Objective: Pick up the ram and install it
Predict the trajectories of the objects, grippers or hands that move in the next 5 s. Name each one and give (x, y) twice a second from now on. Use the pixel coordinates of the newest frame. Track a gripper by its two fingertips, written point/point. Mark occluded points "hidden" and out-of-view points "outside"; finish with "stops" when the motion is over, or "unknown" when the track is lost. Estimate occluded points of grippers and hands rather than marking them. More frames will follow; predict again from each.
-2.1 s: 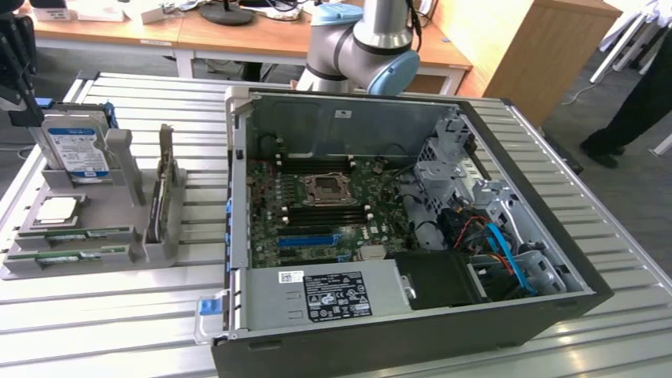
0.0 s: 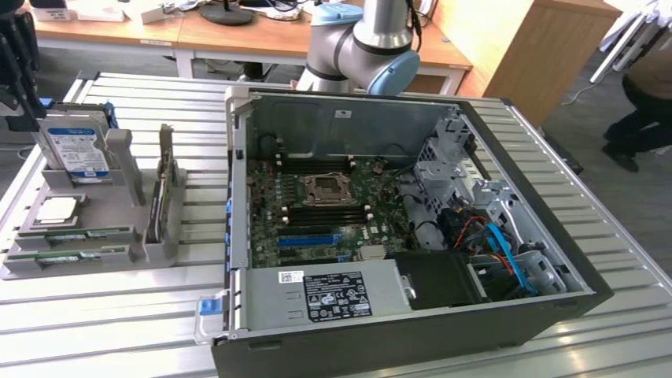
black robot gripper: (24, 129)/(30, 119) (25, 130)/(31, 119) (25, 131)/(31, 119) (25, 131)/(32, 120) (28, 135)/(34, 123) (31, 140)/(37, 128) (34, 145)/(40, 132) (37, 149)/(43, 137) (40, 154)/(46, 142) (44, 158)/(49, 147) (47, 163)/(52, 151)

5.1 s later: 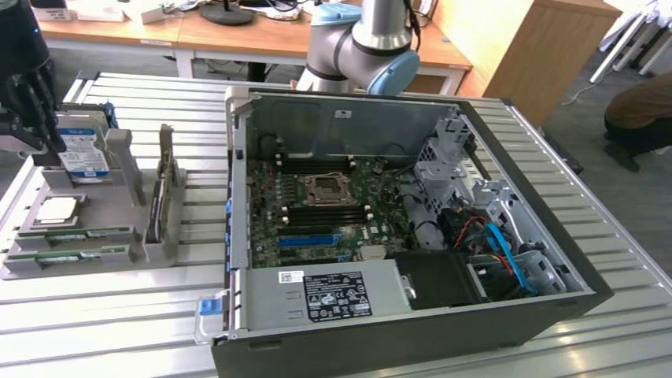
black robot gripper: (47, 164)/(52, 152) (50, 168)/(56, 157) (53, 172)/(58, 161) (55, 176)/(60, 164) (58, 179)/(62, 168) (58, 183)/(62, 171) (56, 186)/(61, 174) (54, 189)/(59, 178) (52, 193)/(57, 181) (51, 195)/(56, 183) (50, 198)/(55, 185)

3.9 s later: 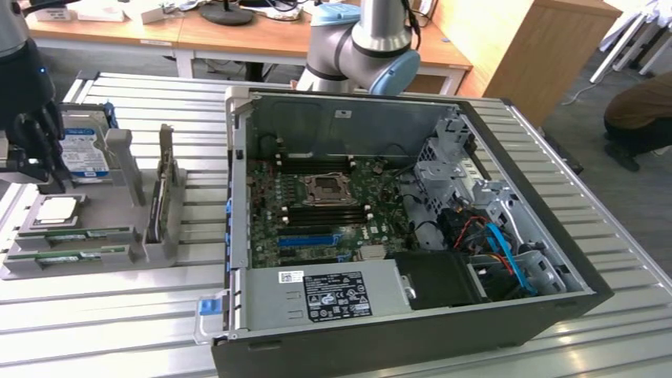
black robot gripper: (52, 192)/(58, 181) (51, 195)/(57, 183) (50, 197)/(55, 185) (49, 200)/(54, 187) (48, 202)/(53, 189) (48, 203)/(53, 191) (48, 206)/(53, 193) (50, 209)/(56, 197) (53, 213)/(58, 201) (56, 218)/(60, 205) (58, 222)/(63, 210)

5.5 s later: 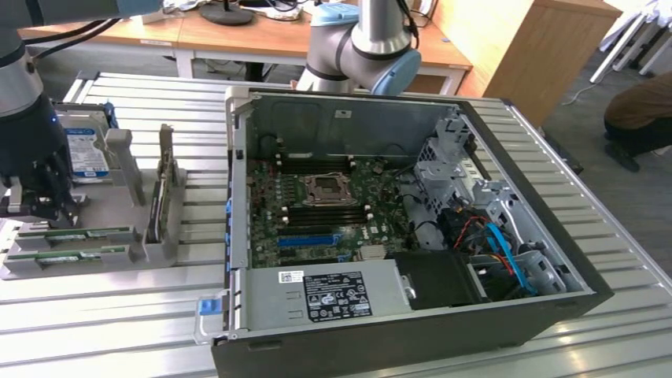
black robot gripper: (61, 226)/(65, 214) (63, 228)/(67, 217) (64, 231)/(68, 219) (62, 234)/(66, 222) (60, 236)/(65, 224) (61, 238)/(66, 226) (62, 240)/(67, 228) (64, 242)/(68, 230) stops

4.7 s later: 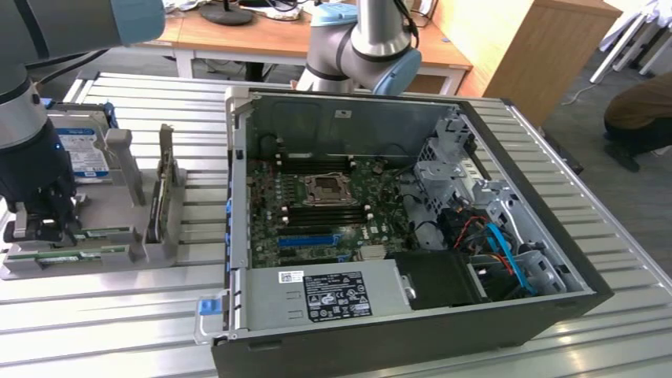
black robot gripper: (64, 246)/(68, 233) (65, 248)/(70, 235) (67, 250)/(71, 237) (68, 253)/(72, 240) (69, 255)/(74, 243) (70, 256)/(75, 244) (72, 258)/(76, 245) stops

